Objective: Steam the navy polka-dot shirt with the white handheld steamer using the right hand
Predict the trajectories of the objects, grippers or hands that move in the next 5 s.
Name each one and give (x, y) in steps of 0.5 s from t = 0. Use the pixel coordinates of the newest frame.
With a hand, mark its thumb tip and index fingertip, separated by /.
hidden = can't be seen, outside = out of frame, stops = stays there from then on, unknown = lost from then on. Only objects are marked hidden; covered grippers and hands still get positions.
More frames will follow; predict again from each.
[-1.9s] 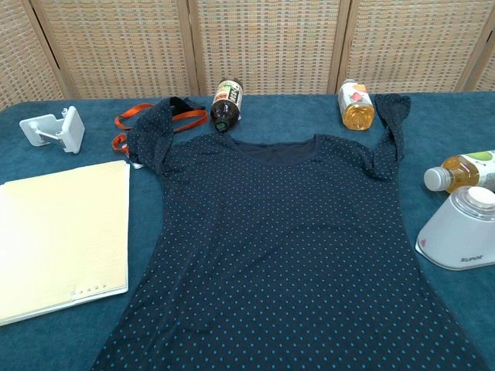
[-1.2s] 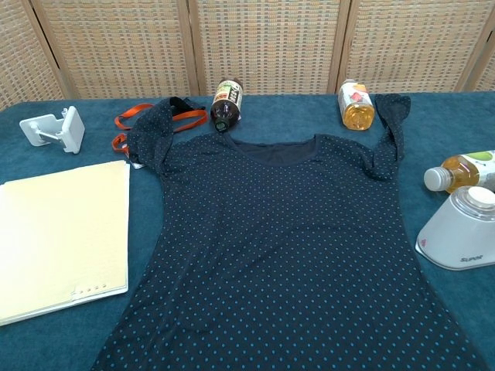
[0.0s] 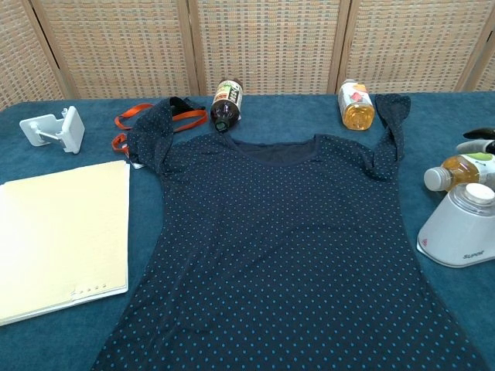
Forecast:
white handheld steamer: (479, 226) (465, 211) (461, 196) (456, 109) (394, 79) (304, 151) (258, 218) (280, 230) (341, 211) (364, 207) (301, 239)
right robot hand: (493, 174)/(456, 148) (481, 183)/(431, 164) (484, 195)/(455, 166) (487, 118)/(475, 81) (421, 86)/(406, 51) (327, 148)/(298, 122) (282, 209)/(246, 188) (302, 222)/(270, 199) (362, 210)/(336, 185) (387, 206)/(361, 181) (328, 234)/(295, 209)

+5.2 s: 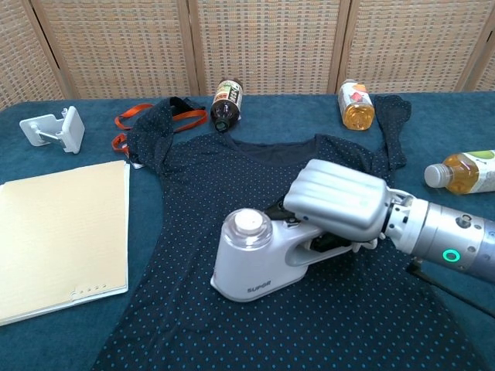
white handheld steamer: (275, 252) (275, 266) (335, 236) (339, 241) (293, 287) (291, 304) (337, 251) (361, 196) (328, 226) (281, 282) (313, 276)
right robot hand: (305, 245)/(269, 220) (309, 253)/(270, 229) (362, 223)/(329, 200) (363, 227)/(333, 205) (328, 261)/(290, 245) (329, 272)/(287, 257) (368, 230)/(333, 212) (389, 186)/(361, 163) (353, 213)/(324, 192) (315, 258)/(278, 241) (346, 251)/(310, 233)

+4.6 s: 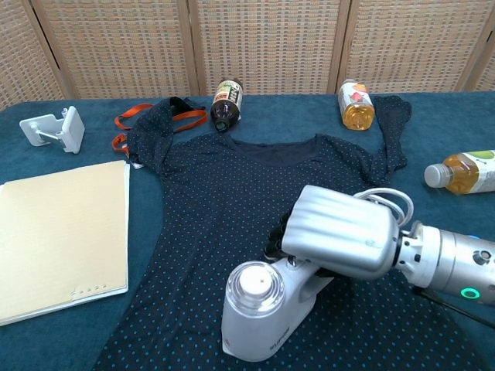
white handheld steamer: (273, 302) (328, 267) (344, 219) (310, 211) (275, 236) (271, 244) (304, 231) (322, 220) (277, 242) (291, 236) (323, 183)
right robot hand: (308, 273)/(268, 256) (360, 243)/(325, 225) (375, 201)/(344, 181) (336, 197)/(308, 179) (304, 221)/(273, 203) (302, 227)/(271, 210) (332, 215)/(303, 197) (348, 205)/(321, 187) (306, 223)/(275, 206) (321, 215)/(289, 199) (350, 169)/(322, 148)

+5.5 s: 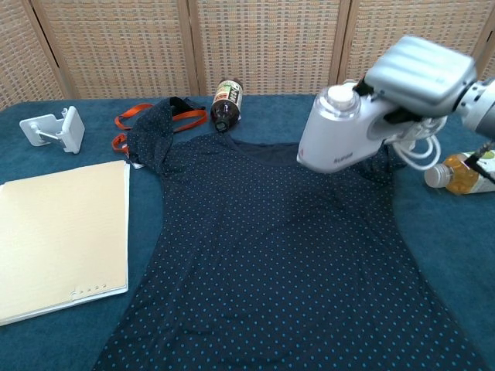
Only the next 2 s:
white handheld steamer: (353, 127) (415, 66) (445, 110) (447, 126) (449, 132)
right robot hand: (379, 121)/(355, 95) (431, 67)/(422, 43) (458, 113)/(453, 89) (467, 128)/(444, 85) (464, 128)/(428, 66)

